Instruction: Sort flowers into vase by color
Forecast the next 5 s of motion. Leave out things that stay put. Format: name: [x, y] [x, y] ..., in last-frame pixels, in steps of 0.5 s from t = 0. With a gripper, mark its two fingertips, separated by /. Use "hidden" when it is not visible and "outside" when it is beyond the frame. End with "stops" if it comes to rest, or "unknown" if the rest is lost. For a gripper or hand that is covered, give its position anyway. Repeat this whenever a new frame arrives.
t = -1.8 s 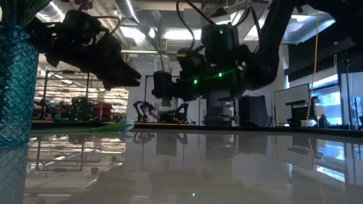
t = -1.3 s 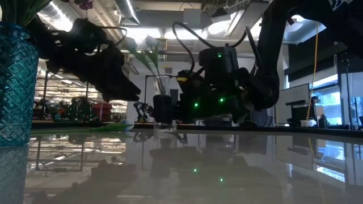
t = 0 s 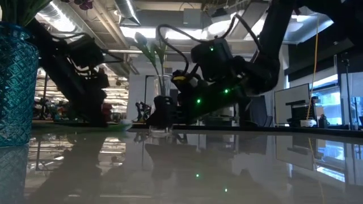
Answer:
pale tulip with green stem: [95, 128] [96, 128] [98, 106] [91, 57] hidden hidden [153, 15] [159, 37] [165, 53] [171, 57] [172, 57]
left gripper: [105, 126]/[98, 127] [112, 129]/[109, 129] [124, 97]/[122, 99] [131, 46]/[129, 48] outside outside outside [161, 3]/[159, 5] [156, 7]/[155, 14] [140, 6]/[141, 16] outside
right gripper: [146, 122]/[159, 124] [146, 120]/[164, 121] [159, 107]/[176, 106] [169, 82]/[186, 83] [170, 35]/[188, 43] outside outside outside outside [265, 24]/[276, 31] outside

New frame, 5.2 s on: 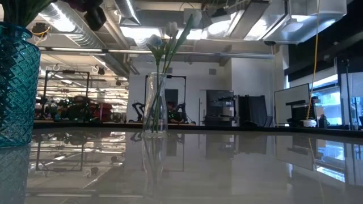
blue and white tulip with green stem: hidden [347, 74] hidden hidden [169, 14] [166, 26] [161, 42] [169, 51] stops
right gripper: outside outside outside outside outside outside [155, 9]/[163, 15] [193, 7]/[201, 0] [211, 15]/[217, 6] [211, 15]/[221, 6] [258, 12]/[252, 22]

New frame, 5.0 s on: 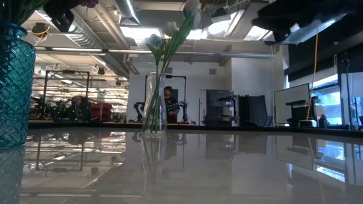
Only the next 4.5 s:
left gripper: [81, 0]/[86, 0] [81, 0]/[88, 10] [79, 24]/[88, 34] [81, 35]/[89, 45] [85, 37]/[92, 46] stops
right gripper: [258, 12]/[252, 22] [294, 19]/[283, 31] [290, 27]/[281, 36] [285, 43]/[279, 51] [280, 67]/[276, 71] [280, 67]/[276, 71] [284, 54]/[280, 60] stops

